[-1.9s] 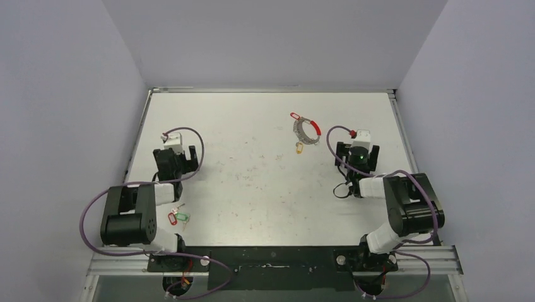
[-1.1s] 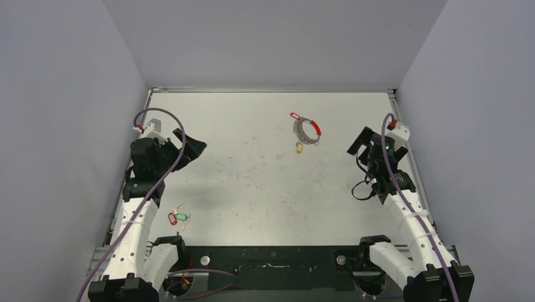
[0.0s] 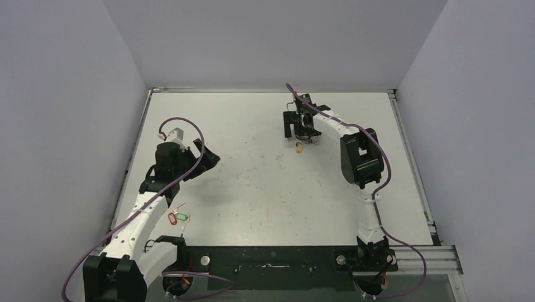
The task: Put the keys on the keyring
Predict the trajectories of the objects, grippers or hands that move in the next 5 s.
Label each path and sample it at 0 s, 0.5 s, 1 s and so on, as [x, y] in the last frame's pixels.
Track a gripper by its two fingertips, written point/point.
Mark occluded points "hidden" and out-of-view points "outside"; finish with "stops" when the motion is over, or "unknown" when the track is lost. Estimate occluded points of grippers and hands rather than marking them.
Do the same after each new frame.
large metal keyring with red grip: [307, 130] [299, 154] [291, 178] [288, 189] [282, 192] [273, 197] [271, 198] [267, 203] [267, 204] stops
key with red tag: hidden hidden [311, 181] [311, 181] [304, 189] [295, 205] [293, 209] [289, 220] [288, 223] [286, 223] [280, 225]
key with yellow tag: [299, 148] hidden [269, 178] [269, 178] [268, 178] [264, 180] stops
robot's left gripper: [199, 167]/[218, 157] [195, 169]/[213, 157] [213, 179]/[230, 169] [246, 200]/[263, 196] [243, 201]/[260, 197] [238, 204]/[254, 199] [247, 200]/[260, 195] [251, 194]/[262, 191] [238, 197]/[248, 194] [236, 206]/[245, 202] [237, 206]/[246, 204]
robot's right gripper: [288, 137]/[310, 136] [279, 157]/[301, 156] [267, 179]/[289, 174] [287, 170]/[308, 170] [283, 181]/[302, 181] [278, 195]/[297, 194] [278, 196]/[296, 196] [271, 215]/[284, 214] [276, 208]/[292, 205] [265, 215]/[279, 211] [269, 212]/[286, 205]

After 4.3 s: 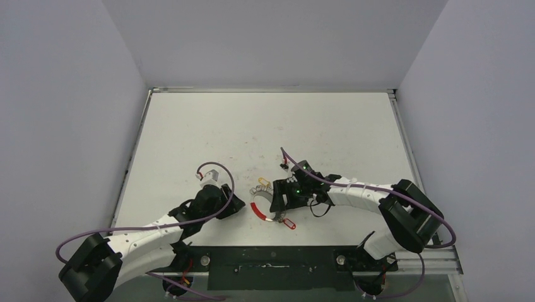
robot's left gripper: [234, 206]/[243, 203] [237, 206]/[245, 203] [241, 207]/[249, 205] [257, 210]/[260, 210] [269, 220]/[270, 220] [265, 219]/[268, 220] [254, 215]/[261, 217] [257, 221]/[260, 223] [267, 222]/[270, 227] [264, 227]/[265, 232] [266, 226]/[266, 231]
robot's right gripper: [271, 211]/[285, 208] [266, 215]/[282, 210] [273, 211]/[287, 205] [278, 211]/[282, 208] [282, 210]/[284, 209] [282, 210]/[285, 208] [279, 199]/[284, 194] [277, 209]/[279, 203] [277, 211]/[279, 205] [279, 212]/[280, 206] [278, 218]/[279, 212]

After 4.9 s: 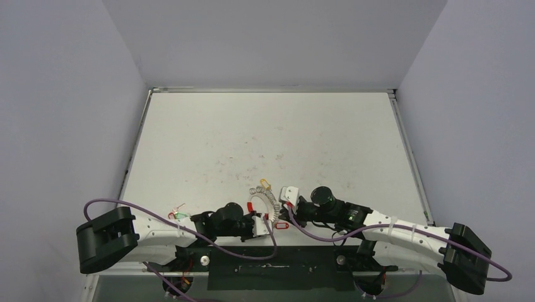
robot's left gripper: [266, 226]/[267, 231] [267, 226]/[267, 230] [265, 220]/[266, 225] [268, 227]/[268, 232] [268, 224]/[269, 230] [264, 220]/[266, 226] [264, 219]/[265, 225] [262, 219]/[264, 225] [247, 208]/[258, 215] [238, 199]/[251, 200] [253, 188]/[257, 189]
robot's right gripper: [278, 217]/[279, 212] [278, 220]/[279, 215] [277, 220]/[278, 215] [275, 220]/[276, 214] [273, 224]/[275, 217] [272, 223]/[275, 215] [271, 220]/[274, 213] [273, 217]/[277, 208] [282, 208]/[288, 202] [285, 205]/[292, 198] [285, 203]/[293, 196]

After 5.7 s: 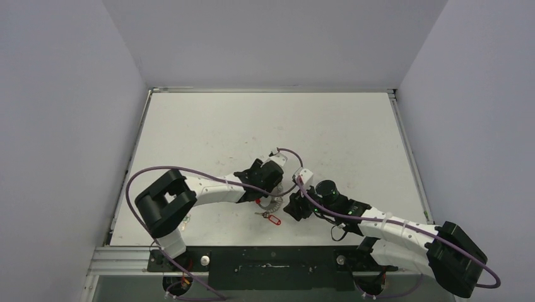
large metal keyring with red grip: [269, 197] [268, 191] [268, 190] [268, 189] [267, 188] stops
key with red tag: [271, 218] [271, 217] hidden hidden [271, 215] [271, 215] [271, 214] [270, 215] [266, 215] [260, 215] [253, 215]
robot's left gripper: [253, 177]/[264, 184] [244, 194]/[257, 198] [242, 196]/[255, 198] [239, 196]/[252, 198] [240, 198]/[252, 199] stops
robot's right gripper: [284, 209]/[291, 201] [274, 217]/[277, 206] [277, 219]/[278, 209] [272, 212]/[273, 204] [274, 202]/[276, 196] [271, 198]/[272, 192] [273, 206]/[274, 201] [269, 210]/[269, 206] [264, 210]/[265, 207] [264, 210]/[264, 205] [258, 211]/[258, 205]

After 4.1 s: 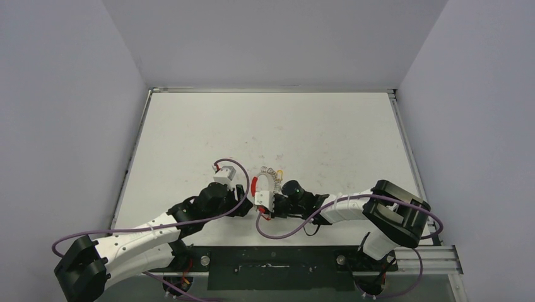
large metal keyring with red grip: [265, 186] [265, 185] [264, 184] [264, 183] [264, 183] [264, 183] [266, 188] [269, 196] [272, 204] [270, 210] [265, 214]
key with red tag: [265, 214] [259, 215] [253, 215] [252, 214] [253, 213] [253, 213] [256, 213] [262, 213] [267, 215] [263, 219] [259, 221]
key with yellow tag: [279, 175] [280, 175] [280, 175] [280, 174] [280, 174] [280, 174] [280, 174] [280, 181] [280, 188] hidden hidden
robot's left gripper: [238, 202]/[251, 204] [238, 202]/[251, 203] [238, 201]/[251, 203] [237, 201]/[250, 203] [237, 201]/[250, 203] [237, 201]/[250, 202] [236, 200]/[249, 202] [239, 195]/[249, 200] [250, 193]/[256, 201] [258, 197]/[261, 206] [258, 200]/[261, 208]
robot's right gripper: [264, 209]/[264, 206] [264, 211]/[264, 205] [258, 210]/[258, 204] [261, 203]/[262, 197] [259, 202]/[261, 196] [259, 200]/[260, 197] [264, 202]/[264, 199] [270, 208]/[270, 205] [270, 209]/[270, 207] [268, 211]/[268, 208] [261, 209]/[261, 207]

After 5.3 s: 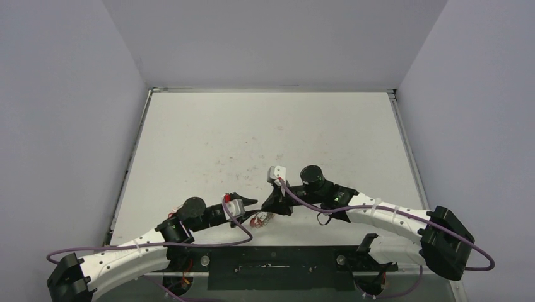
large metal keyring with red grip: [264, 215] [263, 216] [263, 216] [262, 216] [262, 215] [263, 210] [263, 207] [260, 204] [256, 198] stops
robot's right gripper: [261, 208]/[262, 206] [261, 207]/[261, 205] [260, 209]/[261, 207] [260, 210]/[261, 207] [260, 209]/[260, 207] [261, 209]/[262, 200] [265, 208]/[267, 194] [271, 210]/[272, 197] [274, 211]/[274, 197] [272, 218]/[271, 205] [267, 220]/[267, 208]

